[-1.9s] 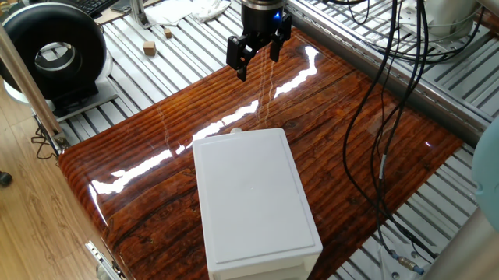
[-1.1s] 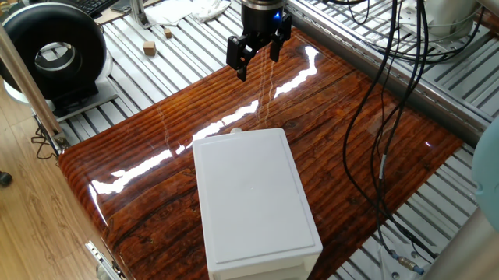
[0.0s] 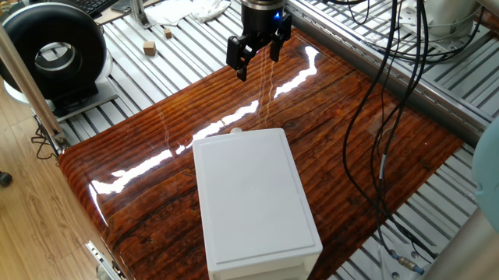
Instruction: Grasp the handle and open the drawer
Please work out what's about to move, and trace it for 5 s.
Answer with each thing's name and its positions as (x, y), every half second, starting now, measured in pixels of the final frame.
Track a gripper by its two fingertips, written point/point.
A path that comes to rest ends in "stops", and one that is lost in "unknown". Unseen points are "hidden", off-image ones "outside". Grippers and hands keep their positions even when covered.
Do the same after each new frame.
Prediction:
gripper: (242, 80)/(271, 63) (242, 80)/(271, 63) (242, 80)/(271, 63) (252, 73)/(253, 73) (241, 68)/(242, 67) (228, 79)/(229, 78) (230, 86)/(231, 86) (230, 85)/(231, 85) (227, 85)/(228, 84) (228, 92)/(229, 92) (229, 101)/(230, 101)

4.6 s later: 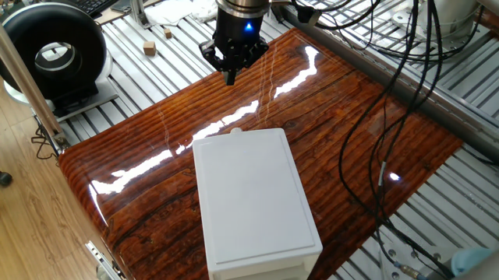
gripper: (227, 90)/(228, 90) (228, 99)/(229, 98) (231, 104)/(232, 104) (234, 106)/(235, 106) (232, 101)/(233, 101) (235, 94)/(236, 94) (234, 98)/(238, 97) (230, 100)/(241, 98) (230, 101)/(242, 99) (228, 109)/(240, 107) (223, 114)/(239, 112)

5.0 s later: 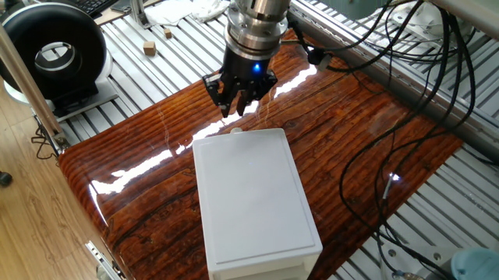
gripper: (223, 115)/(239, 113) (227, 121)/(242, 119) (229, 126)/(244, 124) (226, 126)/(242, 125) (229, 129)/(244, 127) (228, 132)/(243, 131) (227, 134)/(242, 132) (227, 132)/(242, 131) (224, 131)/(243, 130) stops

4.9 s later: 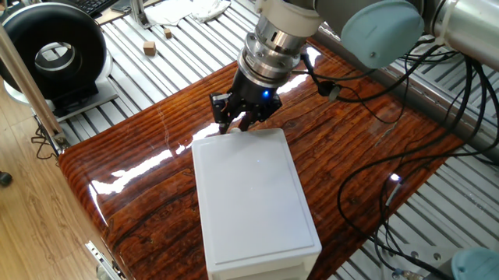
gripper: (222, 132)/(240, 132) (226, 137)/(241, 136) (231, 138)/(237, 137) (231, 135)/(236, 135) stops

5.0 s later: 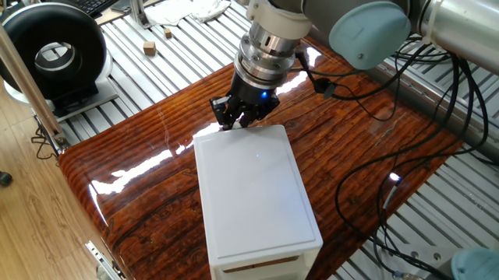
white plastic drawer with knob: (253, 191) (252, 189) (252, 187) (251, 186) (251, 184) (250, 182) (249, 180) (249, 179) (248, 177) (247, 174) (247, 172)
gripper: (230, 133)/(238, 131) (230, 131)/(237, 129) (228, 129)/(236, 128) (227, 127)/(235, 126) (226, 125)/(234, 124) (226, 124)/(233, 123) (224, 122)/(232, 120) (224, 120)/(232, 119) (223, 118)/(231, 117) (223, 116)/(230, 115) (222, 114)/(230, 113)

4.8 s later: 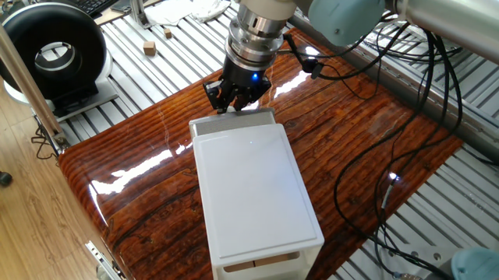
white plastic drawer with knob: (247, 173) (246, 170) (245, 166) (245, 164) (244, 162) stops
gripper: (222, 115)/(230, 114) (221, 112)/(229, 111) (221, 110)/(228, 109) (220, 108)/(228, 106) (220, 106)/(228, 104) (220, 104)/(229, 103) (217, 104)/(231, 102) (216, 104)/(231, 101) (216, 102)/(232, 98) (222, 96)/(235, 92) (237, 87)/(238, 87)

